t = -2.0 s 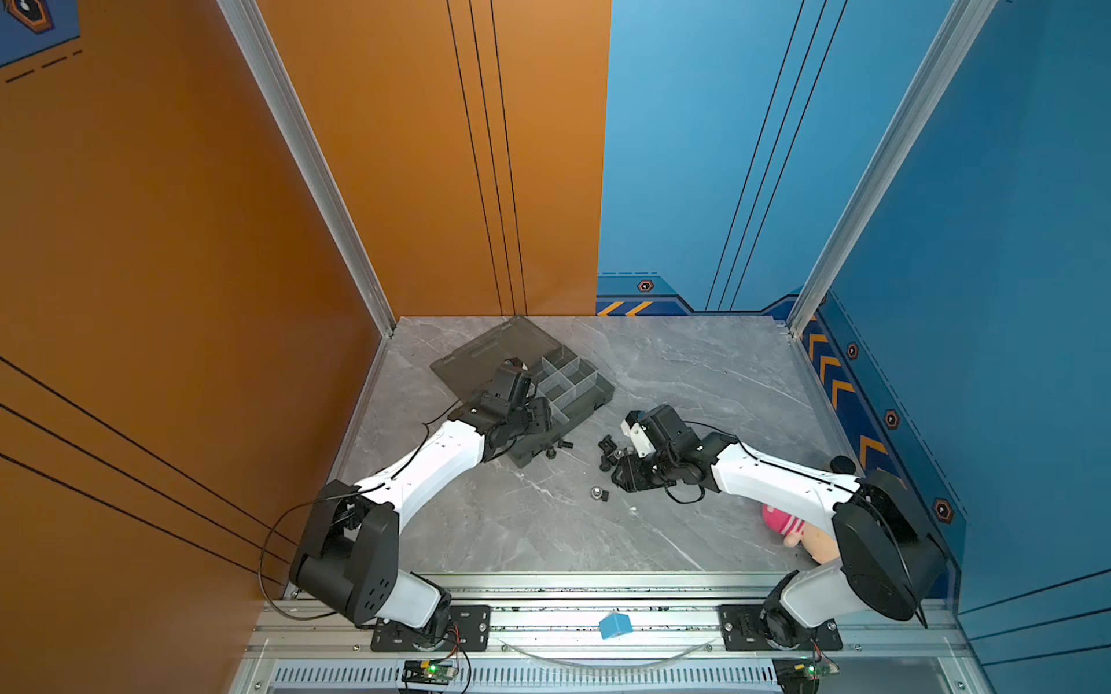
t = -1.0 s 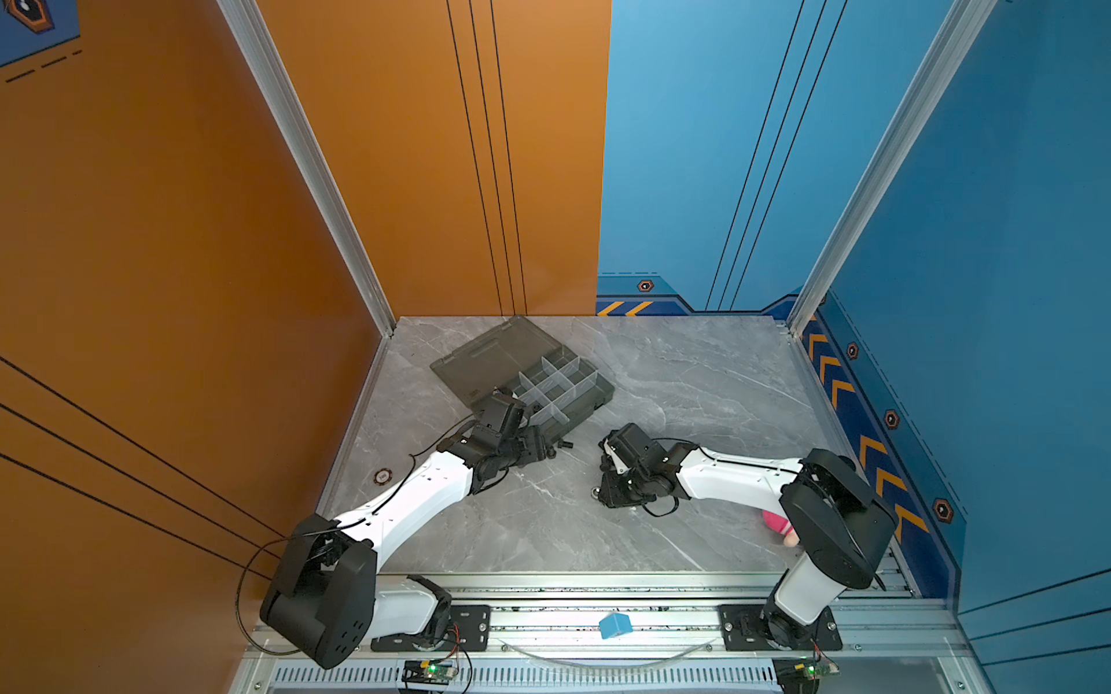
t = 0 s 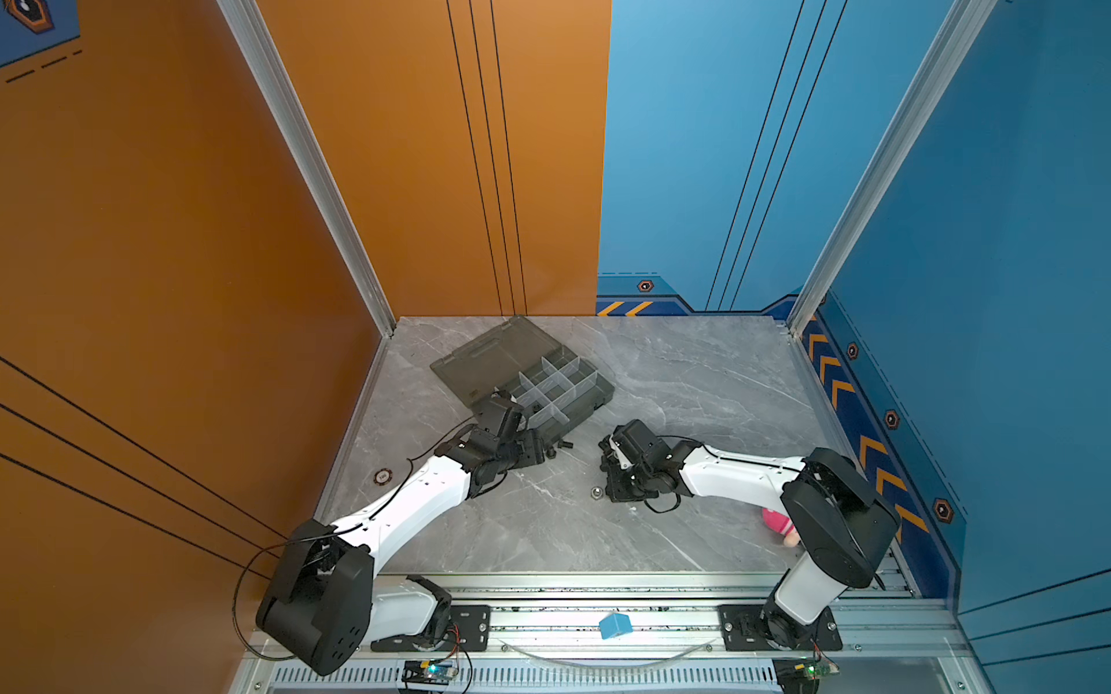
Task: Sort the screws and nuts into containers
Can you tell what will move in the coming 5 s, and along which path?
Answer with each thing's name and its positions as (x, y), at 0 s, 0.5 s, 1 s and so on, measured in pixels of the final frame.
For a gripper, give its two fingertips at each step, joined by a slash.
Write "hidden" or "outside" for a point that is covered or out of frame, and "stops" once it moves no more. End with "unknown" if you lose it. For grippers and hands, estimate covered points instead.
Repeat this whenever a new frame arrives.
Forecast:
robot's right gripper: (608, 492)/(612, 492) (609, 489)/(613, 489) (608, 469)/(611, 469) (569, 409)/(572, 409) (543, 401)/(546, 401) (533, 400)/(537, 400) (533, 403)/(542, 402) (578, 417)/(592, 414) (616, 463)/(632, 461) (624, 475)/(639, 474) (619, 474)/(634, 473)

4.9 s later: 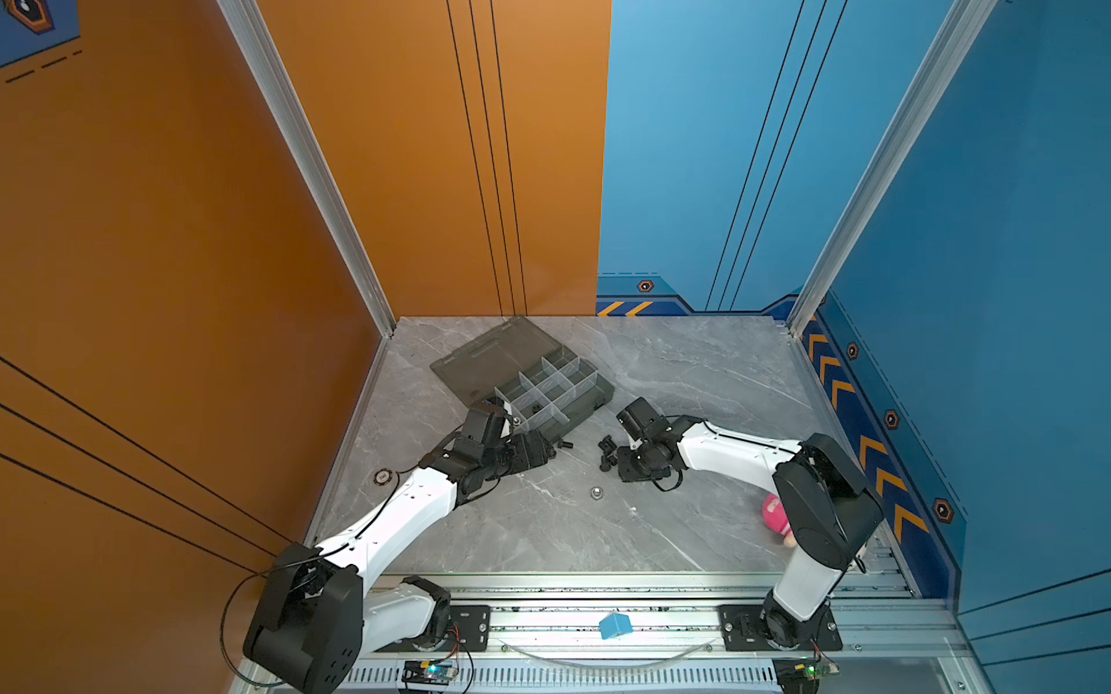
robot's left gripper: (514, 458)/(550, 446) (514, 458)/(551, 446) (514, 458)/(551, 446) (514, 457)/(551, 446) (514, 457)/(551, 446) (514, 453)/(550, 441) (508, 451)/(542, 437) (503, 451)/(536, 435) stops
robot's right gripper: (620, 473)/(635, 472) (618, 475)/(631, 474) (615, 480)/(627, 479) (613, 477)/(624, 476) (616, 477)/(624, 476) (614, 470)/(621, 469) (578, 400)/(584, 399) (539, 379)/(545, 377) (531, 397)/(536, 395) stops

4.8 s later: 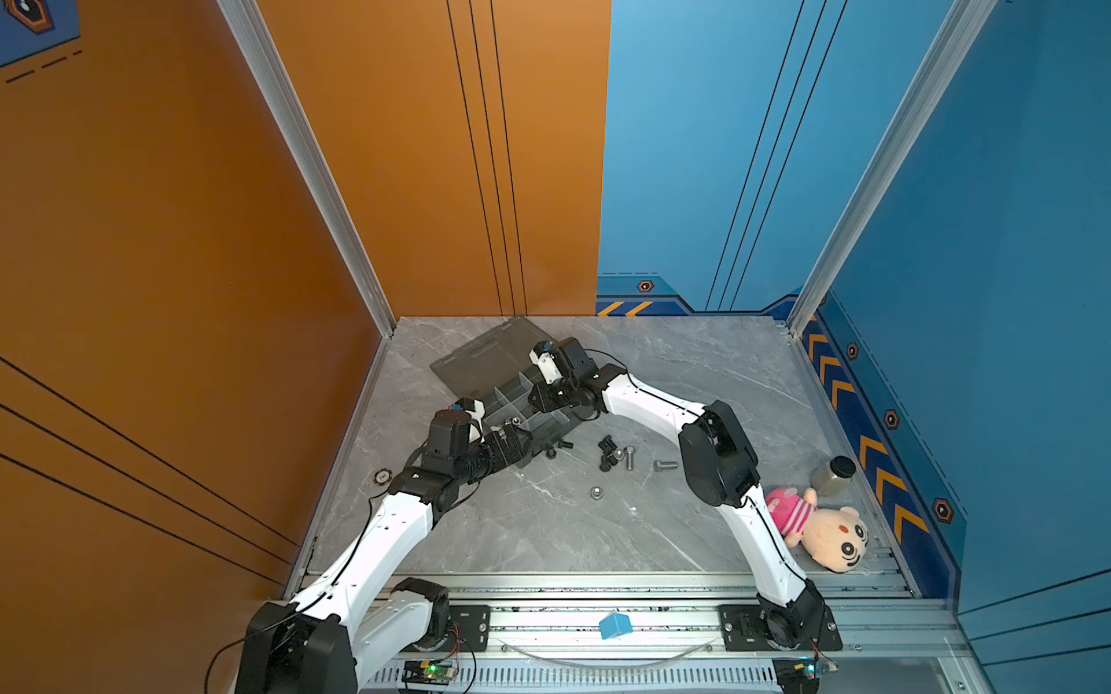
black bolt: (604, 463) (604, 463) (604, 463) (604, 463) hidden hidden hidden (581, 459) stops
robot's right gripper: (529, 399)/(538, 396) (533, 404)/(546, 400) (583, 429)/(596, 423) (610, 462)/(624, 458) (600, 468)/(614, 465) (593, 470)/(607, 469) (572, 463)/(585, 462) (592, 453)/(607, 449) (600, 457)/(615, 454) (600, 459)/(615, 456) (595, 468)/(610, 465)

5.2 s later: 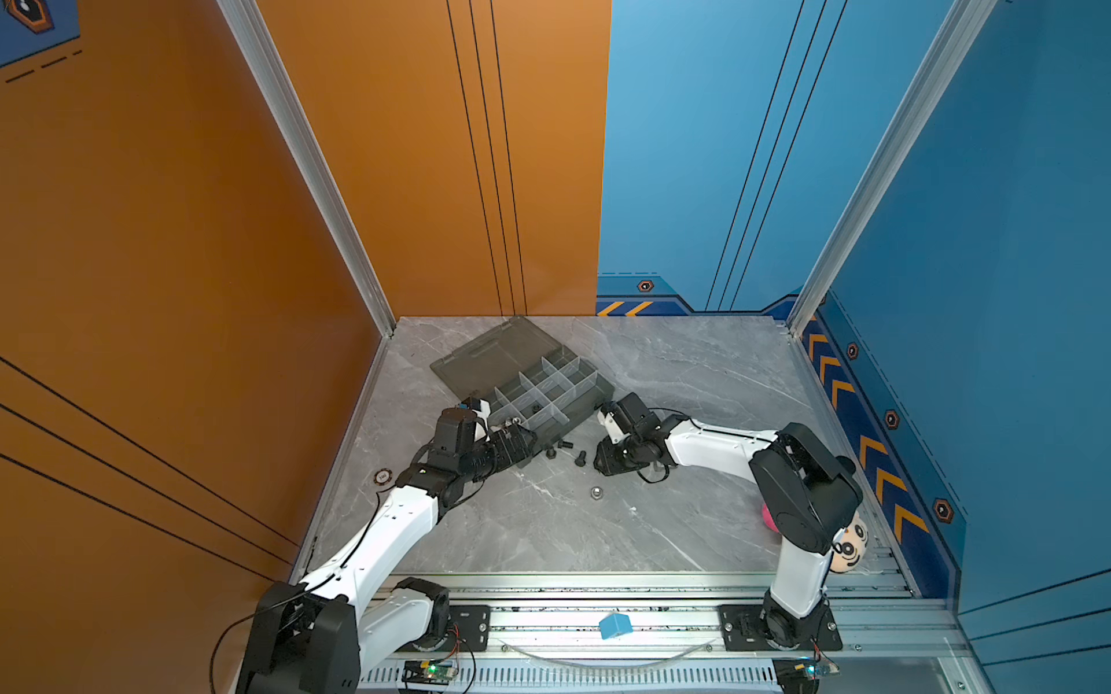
robot's right gripper: (596, 466)/(610, 463) (601, 461)/(608, 460) (606, 457)/(609, 457) (596, 390)/(599, 390) (551, 391)/(554, 391) (536, 399)/(538, 399) (533, 400)/(535, 399) (526, 406)/(531, 404) (529, 403)/(539, 401) (568, 402)/(582, 398) (598, 471)/(615, 466)

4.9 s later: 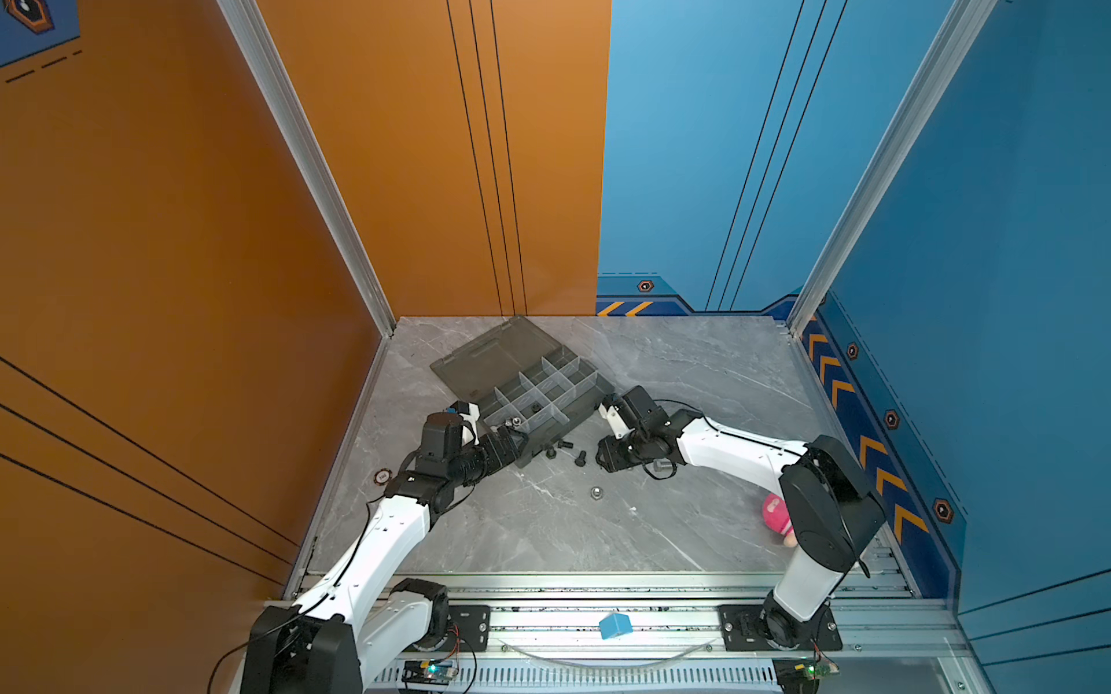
robot's right gripper: (597, 461)/(614, 456) (588, 489)/(606, 484) (589, 493)/(607, 487) (587, 497)/(605, 491) (592, 494)/(601, 490) (594, 480)/(602, 478) (574, 380)/(582, 378) (558, 382)/(566, 380) stops

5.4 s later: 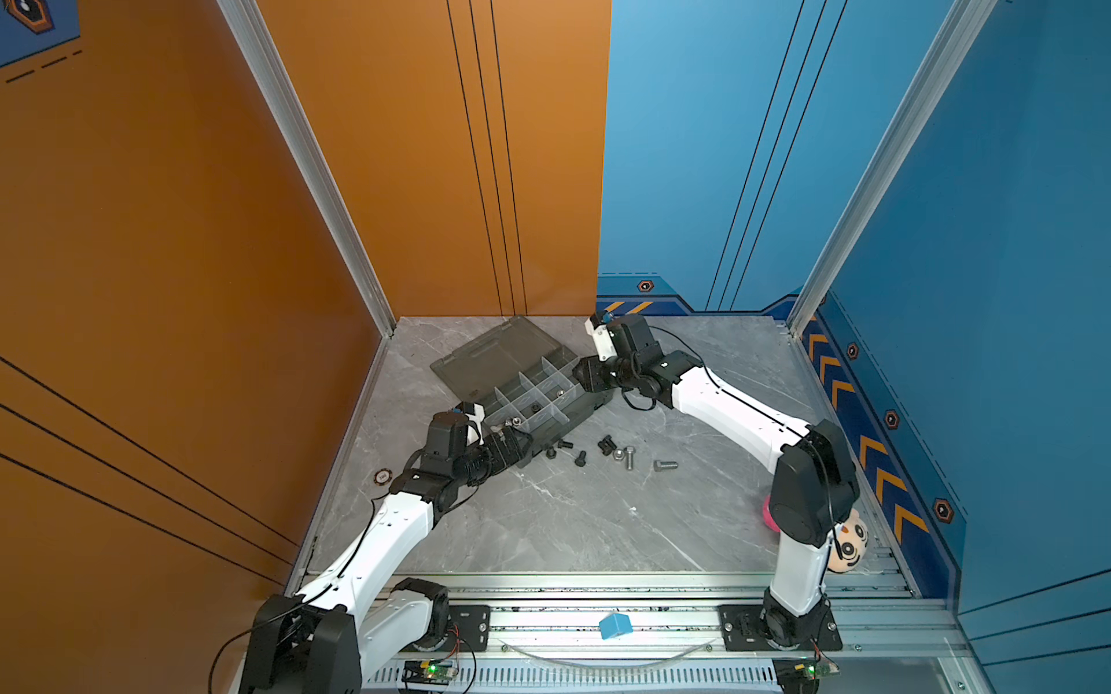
robot's right gripper: (574, 373)/(591, 369) (606, 438)/(623, 435) (614, 463)/(631, 462) (609, 461)/(626, 460) (611, 465)/(627, 464) (609, 460)/(625, 458) (610, 458)/(623, 454) (614, 456)/(621, 454) (620, 456)/(627, 455) (591, 384)/(597, 382) (561, 376)/(567, 374)

